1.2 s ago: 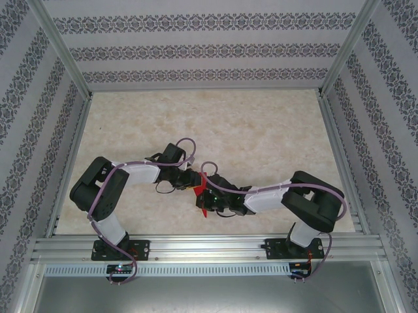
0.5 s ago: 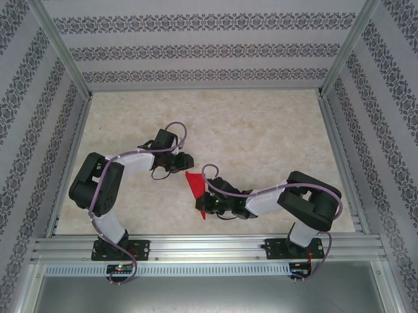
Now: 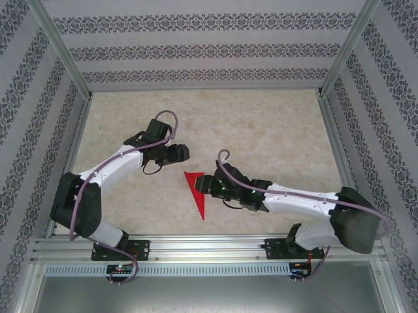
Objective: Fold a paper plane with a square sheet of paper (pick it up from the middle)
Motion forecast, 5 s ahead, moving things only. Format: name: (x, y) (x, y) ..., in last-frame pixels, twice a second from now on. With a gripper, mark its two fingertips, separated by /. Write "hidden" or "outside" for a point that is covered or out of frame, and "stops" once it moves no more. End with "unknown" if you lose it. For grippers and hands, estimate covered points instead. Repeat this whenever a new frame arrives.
robot's left gripper: (174, 160)/(187, 157) (179, 182)/(196, 182) (185, 183)/(198, 183) (185, 185)/(194, 186) (183, 188)/(184, 188) (179, 184)/(194, 183) (187, 185)/(195, 185) (185, 189)/(186, 188) stops
robot's right gripper: (197, 184)/(209, 188) (217, 184)/(230, 189) (219, 188)/(232, 193) (212, 188)/(226, 192) (202, 192)/(213, 194) (207, 191)/(218, 194) (207, 192)/(218, 195) (196, 194)/(205, 196) (192, 196)/(199, 197) (193, 200)/(199, 200) (196, 203)/(198, 202)

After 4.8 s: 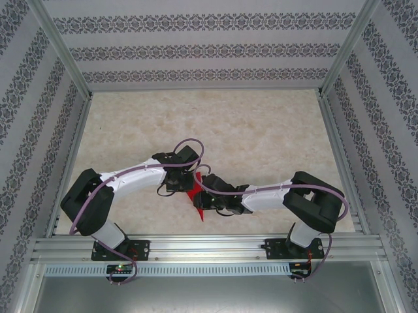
red folded paper plane: (194, 189) (195, 185) (205, 173) (209, 170) stops
robot's left gripper: (185, 189)/(186, 188) (183, 183)/(190, 183) (166, 172)/(179, 170) (158, 173)/(171, 170) (159, 174)/(171, 172) (158, 174)/(170, 171) (146, 170)/(167, 165) (106, 158)/(130, 151) (117, 150)/(141, 148) (120, 146)/(143, 144) (121, 145)/(144, 144)
robot's right gripper: (195, 202)/(199, 202) (198, 196)/(198, 196) (211, 177)/(212, 177) (209, 183)/(213, 183) (208, 185)/(214, 185) (205, 181)/(215, 181) (209, 155)/(229, 156) (281, 154)/(305, 158) (274, 138)/(297, 139) (279, 137)/(302, 140) (280, 137)/(302, 140)

